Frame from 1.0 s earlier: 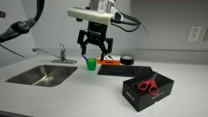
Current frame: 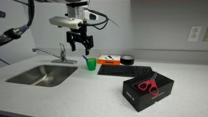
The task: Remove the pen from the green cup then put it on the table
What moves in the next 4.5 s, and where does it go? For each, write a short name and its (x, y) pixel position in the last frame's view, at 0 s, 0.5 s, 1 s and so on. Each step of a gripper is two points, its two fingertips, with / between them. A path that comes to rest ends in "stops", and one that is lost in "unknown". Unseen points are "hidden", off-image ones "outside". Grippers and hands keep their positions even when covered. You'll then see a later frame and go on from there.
blue-capped pen: (88, 61) (88, 61) (88, 61) (88, 61) (88, 61) (88, 60) (88, 58) (87, 47) (88, 58) (91, 70)
gripper: (87, 55)/(75, 51) (83, 55)/(73, 52) (88, 55)/(79, 52) (91, 59)/(83, 56) (88, 58)/(81, 55) (87, 59)/(84, 58) (88, 57)/(86, 56) (86, 45)/(84, 44) (88, 57)/(86, 57) (91, 67)/(88, 66)

